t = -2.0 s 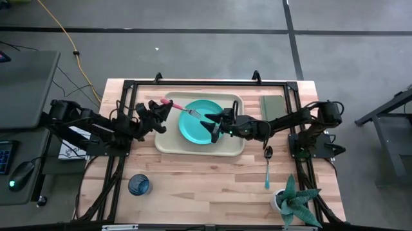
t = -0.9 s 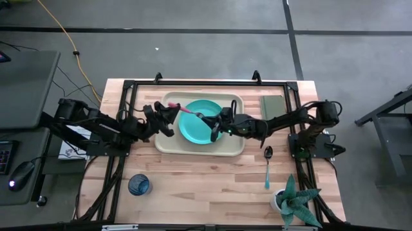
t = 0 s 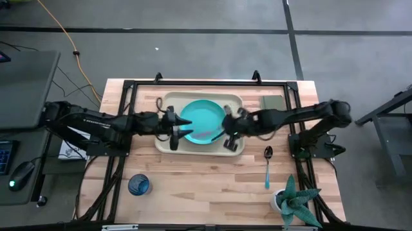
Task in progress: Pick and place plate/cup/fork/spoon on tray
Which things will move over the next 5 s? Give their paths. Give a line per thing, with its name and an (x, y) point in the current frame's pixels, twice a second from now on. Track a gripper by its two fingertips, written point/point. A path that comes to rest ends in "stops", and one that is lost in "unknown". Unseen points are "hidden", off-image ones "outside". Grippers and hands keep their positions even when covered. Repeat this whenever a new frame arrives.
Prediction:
fork with pink handle: (209, 133) (193, 141) (192, 141) (192, 141) (194, 139) (192, 135) (196, 124) (200, 125) (203, 125) (205, 131) (204, 143)
robot's left gripper: (192, 124)/(193, 131) (195, 139)/(195, 147) (194, 140)/(193, 147) (193, 144)/(192, 148) (188, 143)/(188, 143) (187, 139)/(187, 139) (194, 129)/(194, 129) (198, 131)/(198, 131) (198, 132)/(198, 132) (195, 127)/(195, 131) (197, 129)/(197, 134)
robot's right gripper: (226, 129)/(226, 129) (216, 135)/(216, 135) (213, 134)/(213, 134) (213, 135)/(213, 135) (217, 132)/(217, 131) (231, 131)/(236, 122) (211, 123)/(215, 113) (205, 119)/(209, 109) (207, 114)/(207, 114) (218, 118)/(218, 118) (206, 130)/(206, 130)

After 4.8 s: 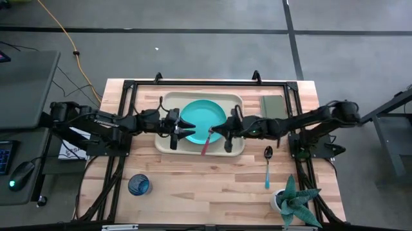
fork with pink handle: (207, 141) (199, 146) (196, 149) (196, 149) (195, 150) (195, 150) (195, 147) (196, 137) (183, 128) (179, 124) (174, 123)
robot's left gripper: (196, 128)/(196, 132) (197, 133)/(197, 138) (197, 132)/(197, 137) (197, 132)/(197, 136) (203, 134)/(202, 138) (201, 136)/(201, 138) (199, 136)/(199, 137) (191, 128)/(191, 128) (177, 114)/(177, 114) (178, 107)/(178, 107) (175, 106)/(175, 106)
robot's right gripper: (212, 128)/(212, 128) (198, 135)/(198, 135) (197, 139)/(197, 139) (195, 139)/(195, 139) (196, 140)/(196, 140) (195, 139)/(195, 139) (195, 139)/(195, 139) (196, 137)/(197, 131) (202, 137)/(204, 127) stops

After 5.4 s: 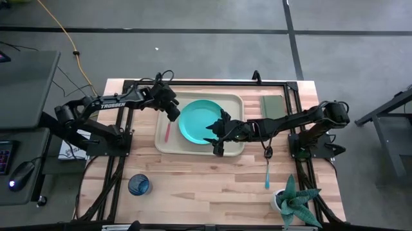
robot's left gripper: (176, 107)/(176, 107) (175, 108)/(175, 108) (173, 109)/(173, 109) (172, 109)/(173, 109) (171, 104)/(174, 106) (171, 105)/(175, 107) (171, 105)/(175, 107) (171, 105)/(175, 107) (172, 105)/(175, 107) (175, 96)/(177, 99) (182, 116)/(183, 121)
robot's right gripper: (204, 139)/(206, 129) (204, 139)/(206, 129) (204, 138)/(206, 129) (203, 138)/(206, 128) (203, 138)/(206, 128) (203, 138)/(206, 128) (203, 138)/(206, 128) (203, 138)/(206, 128) (203, 138)/(206, 128) (224, 128)/(229, 119) (241, 122)/(244, 115)

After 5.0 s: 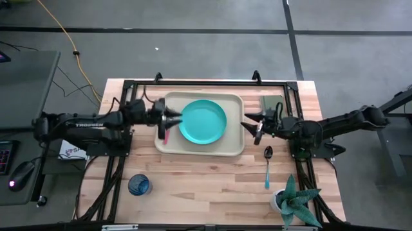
robot's left gripper: (182, 116)/(183, 121) (182, 127)/(182, 133) (171, 131)/(171, 136) (166, 139)/(166, 139) (162, 138)/(162, 138) (163, 140)/(163, 140) (165, 140)/(165, 140) (164, 140)/(164, 140) (174, 131)/(174, 131) (184, 124)/(184, 124) (182, 126)/(182, 126)
robot's right gripper: (241, 122)/(244, 115) (241, 121)/(244, 114) (241, 121)/(244, 113) (241, 120)/(244, 112) (241, 120)/(244, 112) (241, 121)/(244, 112) (241, 121)/(244, 112) (241, 121)/(244, 112) (241, 121)/(244, 113) (241, 121)/(244, 113) (246, 127)/(252, 121)

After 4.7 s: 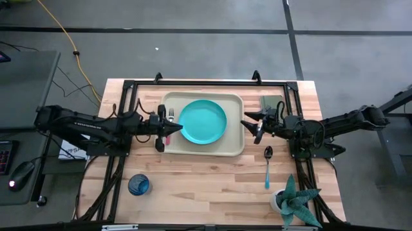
spoon with teal handle: (268, 167) (268, 167) (268, 167) (267, 165) (269, 164) (262, 162) (239, 153) (217, 145) (198, 139) (198, 137) (197, 134)
robot's left gripper: (183, 127)/(183, 127) (181, 127)/(181, 127) (181, 127)/(181, 127) (181, 127)/(181, 127) (181, 127)/(181, 127) (181, 127)/(181, 127) (182, 127)/(182, 128) (190, 127)/(190, 134) (201, 135)/(199, 145) (201, 137)/(201, 140) (201, 136)/(201, 136)
robot's right gripper: (241, 121)/(244, 113) (261, 143)/(268, 137) (267, 152)/(274, 147) (264, 153)/(271, 148) (265, 148)/(266, 148) (253, 143)/(253, 143) (235, 137)/(235, 137) (215, 128)/(215, 128) (196, 125)/(196, 125) stops

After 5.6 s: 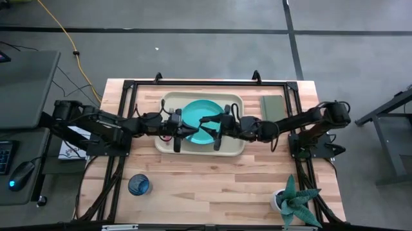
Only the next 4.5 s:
spoon with teal handle: (196, 130) (191, 122) (183, 115) (178, 112) (179, 112) (182, 117) (185, 126) (188, 134) (190, 139) (189, 137)
robot's left gripper: (199, 130)/(199, 130) (190, 124)/(190, 124) (180, 117)/(180, 117) (176, 114)/(176, 114) (178, 114)/(178, 114) (180, 121)/(180, 121) (183, 132)/(183, 132) (185, 139)/(185, 139) (188, 142)/(188, 142) (189, 143)/(189, 143)
robot's right gripper: (200, 127)/(202, 119) (203, 128)/(206, 118) (210, 127)/(214, 118) (210, 128)/(214, 119) (205, 124)/(209, 116) (195, 125)/(198, 117) (202, 141)/(202, 141) (204, 141)/(204, 141) (203, 138)/(203, 138) (201, 137)/(201, 137)

